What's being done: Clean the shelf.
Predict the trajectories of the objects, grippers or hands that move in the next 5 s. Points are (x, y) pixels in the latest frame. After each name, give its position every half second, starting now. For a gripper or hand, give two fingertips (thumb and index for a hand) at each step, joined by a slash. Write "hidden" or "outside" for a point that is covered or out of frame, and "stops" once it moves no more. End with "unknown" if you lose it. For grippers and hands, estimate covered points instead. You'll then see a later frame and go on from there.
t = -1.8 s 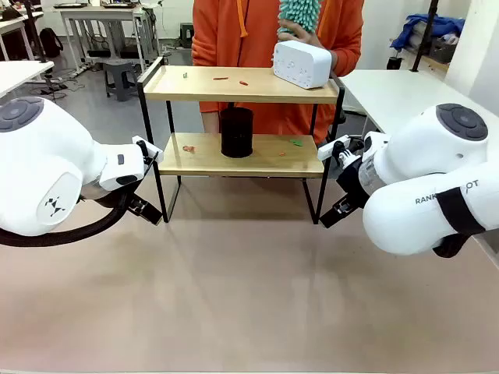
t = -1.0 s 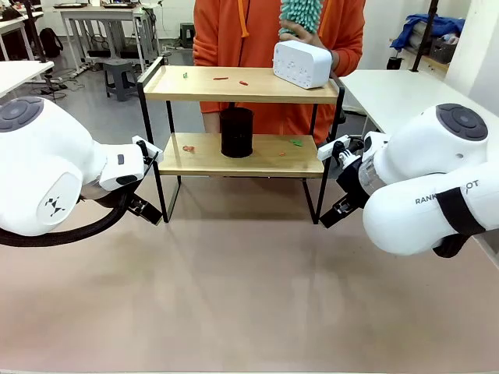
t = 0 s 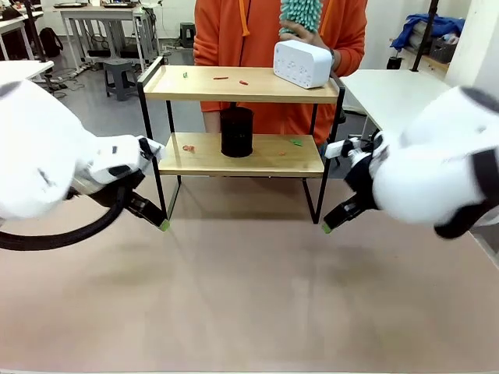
teal microfiber duster: (301, 11) (321, 14) (340, 18) (360, 21) (369, 55) (377, 89) (381, 110) (379, 113) stops
hand on the right: (296, 23)/(280, 23) (312, 33)/(298, 34) (327, 43)/(315, 45) (343, 53)/(333, 57) (348, 71)/(337, 81) (354, 89)/(341, 104) (357, 100)/(343, 119) (356, 100)/(342, 120) stops
robot's left gripper: (164, 227)/(141, 212) (39, 151)/(43, 165) (3, 152)/(17, 180) outside outside stops
robot's right gripper: (353, 216)/(326, 227) (453, 178)/(444, 152) outside outside outside outside (486, 134)/(497, 88) (427, 132)/(425, 92) (415, 139)/(407, 97) (403, 122)/(401, 115) (401, 121)/(400, 117)

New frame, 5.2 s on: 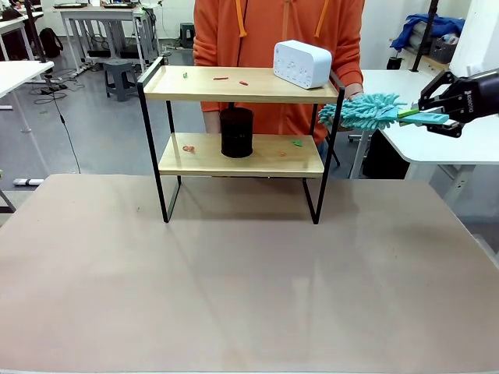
teal microfiber duster: (377, 113) (400, 112) (428, 131) (464, 178) (464, 171) (464, 171) (464, 171) (463, 170) (441, 179) (405, 196) (394, 189)
black cylindrical cup: (236, 132) (236, 132) (236, 132) (236, 132) (236, 132) (236, 132) (236, 131) (251, 67) (256, 40) (254, 37) (266, 20)
hand on the right: (352, 100)/(341, 121) (339, 124)/(339, 143) (331, 139)/(338, 156) outside outside (250, 107)/(260, 123) (239, 108)/(248, 129) (253, 56)/(260, 64) (258, 34)/(263, 35) (256, 31)/(261, 30) (271, 12)/(275, 12)
robot's right gripper: (400, 123)/(398, 117) (405, 124)/(404, 118) outside outside outside outside outside outside outside outside (478, 225)/(477, 225)

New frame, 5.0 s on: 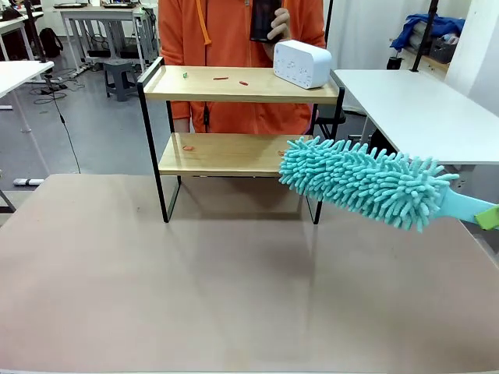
teal microfiber duster: (394, 189) (374, 181) (350, 159) (332, 148) (321, 149) (314, 154) (304, 157) (292, 159) (254, 157) (225, 160) (230, 164)
black cylindrical cup: (266, 20) (279, 13) (293, 13) (294, 12) (293, 12) (295, 11) (295, 11) (292, 10) (290, 10) stops
curled pink scrap: (188, 148) (188, 148) (188, 148) (188, 148) (188, 148) (188, 148) (188, 148) (188, 148) (188, 148) (175, 152) hidden
small pink scrap: (281, 153) hidden (281, 153) (281, 153) (281, 153) (281, 153) (274, 154) (262, 155) (223, 158) (191, 164) (204, 215)
hand on the right: (271, 12)/(275, 12) (285, 6)/(289, 3) (300, 6)/(304, 4) (302, 6)/(307, 3) (301, 5)/(305, 3) (302, 4)/(307, 2) (301, 4)/(306, 2) (298, 4)/(302, 2) (295, 5)/(299, 2) (292, 5)/(295, 4) (292, 5)/(295, 4)
robot's right gripper: (478, 225)/(477, 225) (432, 208)/(429, 208) (387, 184)/(383, 184) (356, 175)/(351, 174) (339, 175)/(334, 174) (332, 187)/(327, 186) (326, 194)/(321, 193) (313, 193)/(308, 192) (274, 187)/(269, 187) (249, 187)/(244, 187) (267, 188)/(263, 189)

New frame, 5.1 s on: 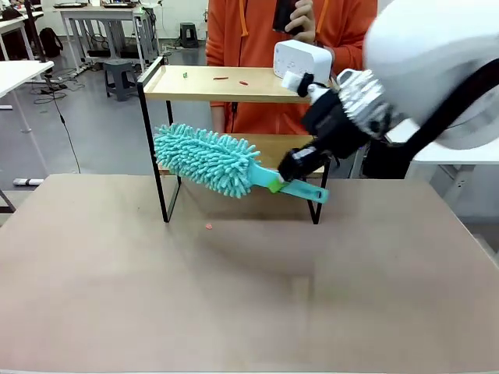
teal microfiber duster: (232, 165) (297, 186) (362, 207) (428, 208) (469, 181) (472, 169) (474, 172) (474, 172) (474, 160) (475, 129) (454, 79)
black cylindrical cup: (288, 12) (289, 13) (290, 13) (289, 15) (286, 18) (269, 55) (240, 124) (237, 126) stops
white box-shaped speaker: (302, 64) (302, 64) (302, 64) (302, 64) (302, 64) (302, 64) (302, 64) (302, 64) (301, 52) (298, 21) (289, 8)
hand on the right: (292, 5)/(296, 4) (294, 7)/(297, 6) (295, 8)/(298, 7) (295, 10)/(298, 9) (291, 13)/(293, 12) (274, 47)/(274, 51) (252, 99)/(247, 109) (278, 60)/(265, 50) (295, 29)/(278, 11) (299, 10)/(286, 4) (295, 2)/(280, 5)
robot's right gripper: (275, 189)/(272, 190) (336, 213)/(335, 213) (396, 232)/(396, 232) outside outside outside outside outside outside outside outside

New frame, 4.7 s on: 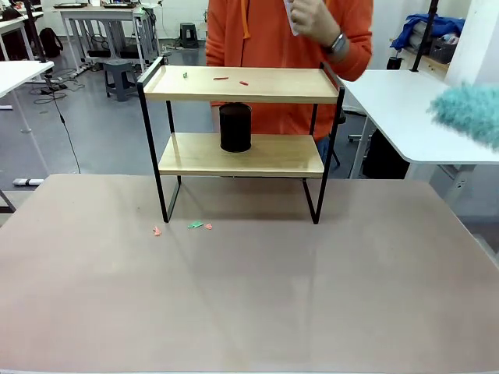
teal microfiber duster: (476, 117) (439, 55) (411, 35) (366, 47) (322, 59) (287, 67) (248, 69) (217, 72) (253, 81) (320, 83) (386, 96)
white box-shaped speaker: (296, 9) (283, 7) (281, 7) (289, 5) (297, 4) (306, 4) hidden hidden (309, 5) stops
small green scrap: (185, 75) (185, 75) (185, 75) (185, 75) (185, 75) (185, 75) (185, 75) hidden (184, 115) (195, 212) (199, 250)
thin red scrap: (221, 78) (221, 78) (221, 78) (221, 78) (221, 78) (221, 78) (215, 79) (179, 79) hidden (204, 249) (204, 249)
short red scrap: (243, 83) (243, 83) (243, 83) (243, 83) (243, 83) (242, 83) (221, 83) (186, 85) hidden (218, 242) (218, 242)
hand on the right: (300, 2)/(289, 2) (292, 2)/(273, 7) (291, 1)/(268, 8) (300, 1)/(277, 6) (310, 1)/(285, 4) (317, 2)/(295, 2) outside (327, 6)/(307, 8) (321, 1)/(297, 6) stops
robot's right gripper: outside (472, 53)/(467, 49) (477, 56)/(472, 53) (414, 59)/(408, 56) (340, 80)/(335, 79) (316, 96)/(310, 95) (269, 92)/(264, 91) (248, 92)/(243, 92) (305, 99)/(302, 99) (443, 126)/(446, 124) (497, 105)/outside

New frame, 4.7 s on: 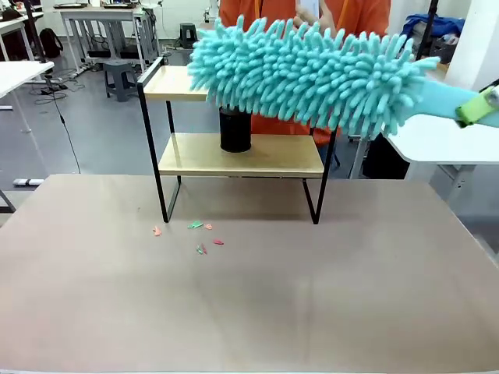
teal microfiber duster: (347, 84) (412, 104) (477, 125) (448, 177) (462, 165) (462, 166) (472, 69) (448, 38) (402, 51) (355, 76) (300, 127)
white box-shaped speaker: (308, 5) (309, 5) (310, 5) (310, 3) (307, 4) (292, 32) (289, 53) hidden hidden hidden (288, 61)
hand on the right: (320, 1)/(296, 7) (322, 1)/(297, 6) (323, 1)/(298, 5) (324, 0)/(298, 2) (322, 0)/(297, 1) (299, 11)/(283, 21) (286, 20)/(288, 7) (294, 64)/(302, 52) (316, 132)/(321, 136) (329, 173)/(333, 187) outside
robot's left gripper: outside outside outside outside outside outside outside/(13, 152) (4, 92)/(61, 125) (15, 100)/(70, 132) (61, 105)/(104, 133) (133, 111)/(165, 133)
robot's right gripper: (456, 121)/(460, 118) outside outside (485, 202)/(479, 200) outside outside outside outside outside (466, 99)/(471, 99) (423, 117)/(430, 117)

